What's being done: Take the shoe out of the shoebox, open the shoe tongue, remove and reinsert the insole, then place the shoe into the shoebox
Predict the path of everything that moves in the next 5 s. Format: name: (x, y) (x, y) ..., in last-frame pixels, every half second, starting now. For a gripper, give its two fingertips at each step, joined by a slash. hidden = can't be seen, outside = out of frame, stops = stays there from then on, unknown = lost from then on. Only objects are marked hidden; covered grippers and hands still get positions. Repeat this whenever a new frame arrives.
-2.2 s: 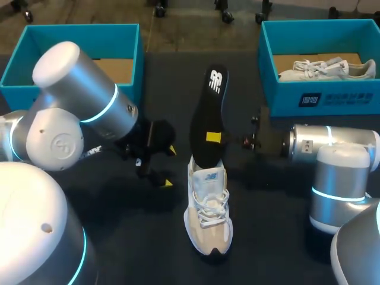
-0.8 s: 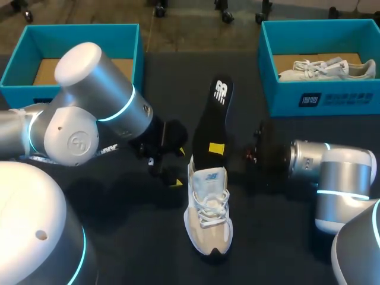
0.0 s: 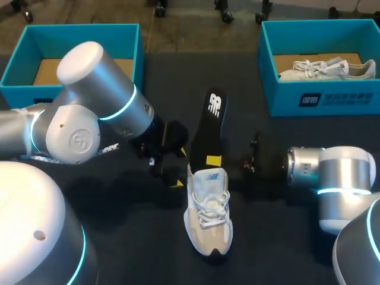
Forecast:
black insole: (208, 142) (206, 149) (204, 150) (200, 147) (201, 143) (202, 143) (203, 154) (204, 162) (204, 162) (204, 162) (205, 179)
robot's right gripper: (207, 161)/(207, 161) (205, 169)/(205, 169) (203, 170)/(203, 170) (201, 167)/(202, 166) (198, 162)/(198, 160) (197, 150)/(197, 149) (200, 156)/(200, 156) (197, 169)/(197, 169) (196, 163)/(198, 162) (198, 152)/(198, 152) (198, 170)/(199, 170)

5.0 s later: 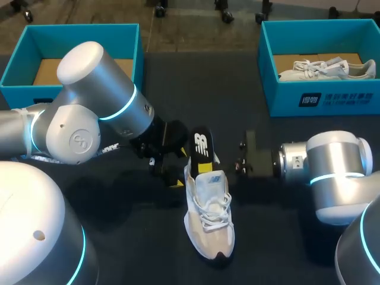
black insole: (205, 179) (205, 180) (205, 181) (206, 190) (206, 193) (207, 198) (208, 204) stops
robot's left gripper: (182, 158)/(180, 184) (182, 158)/(180, 184) (182, 158)/(180, 184) (182, 158)/(180, 184) (182, 158)/(180, 184) (182, 158)/(180, 184) (182, 158)/(180, 184) (182, 158)/(180, 184) (182, 158)/(180, 184) (181, 158)/(178, 184) (170, 156)/(169, 181)
robot's right gripper: (198, 170)/(199, 170) (196, 168)/(197, 167) (198, 156)/(198, 156) (199, 173)/(199, 173) (197, 165)/(198, 164) (200, 160)/(201, 160) (201, 170)/(201, 170) (200, 161)/(201, 161) (202, 169)/(202, 169) (200, 159)/(206, 158) (209, 152)/(215, 152)

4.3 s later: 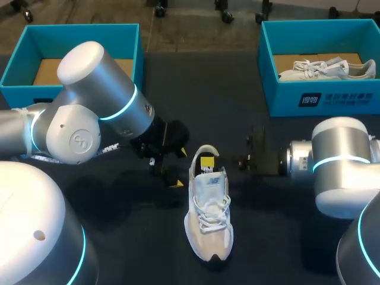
robot's left gripper: (183, 158)/(180, 184) (176, 158)/(174, 184) (160, 152)/(161, 178) (151, 146)/(154, 171) (135, 132)/(134, 155) (121, 118)/(115, 140) (118, 108)/(107, 131) (102, 97)/(84, 119) (103, 97)/(85, 118) (103, 97)/(85, 118) (101, 95)/(80, 112)
robot's right gripper: (201, 163)/(204, 162) (204, 156)/(210, 155) (222, 144)/(226, 148) (236, 132)/(243, 141) (232, 124)/(233, 125) (216, 121)/(216, 121) (202, 126)/(202, 126) (191, 138)/(191, 138) (192, 147)/(192, 147) (197, 158)/(197, 158) (200, 164)/(200, 164)

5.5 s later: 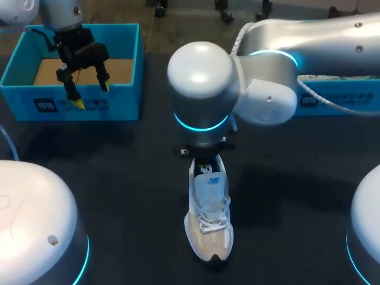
robot's right gripper: (204, 165)/(204, 165) (213, 165)/(213, 165) (216, 172)/(216, 172) (216, 174)/(216, 174) (213, 179)/(213, 179) (202, 179)/(202, 179) (202, 179)/(202, 179) (205, 178)/(212, 177) (193, 186)/(222, 183) (192, 184)/(224, 180) (192, 189)/(225, 186)

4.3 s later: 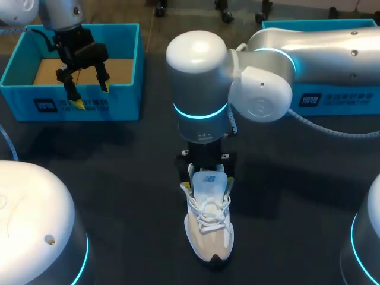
robot's right gripper: (191, 186)/(224, 182) (192, 184)/(225, 179) (190, 193)/(225, 191) (194, 205)/(225, 203) (203, 190)/(211, 189) (207, 187)/(216, 186) (205, 183)/(215, 182) (200, 171)/(220, 159) (202, 171)/(218, 146) (210, 168)/(210, 140) (208, 166)/(206, 138)

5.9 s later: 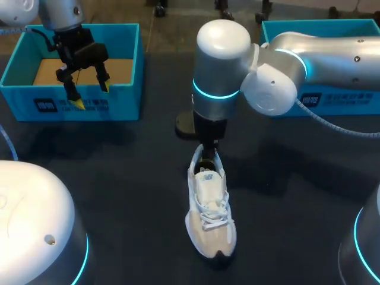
white sneaker: (210, 204) (225, 180) (239, 153) (245, 136) (281, 88) (321, 62) (353, 42) (355, 36) (353, 27) (342, 23) (331, 19)
black insole: (210, 207) (225, 183) (239, 157) (245, 141) (280, 94) (318, 68) (350, 48) (352, 41) (350, 33) (341, 29) (330, 26)
robot's right gripper: (206, 160)/(205, 153) (216, 141)/(216, 138) (235, 105)/(235, 102) (236, 101)/(236, 97) (269, 52)/(269, 49) (318, 18)/(317, 14) outside outside outside outside outside

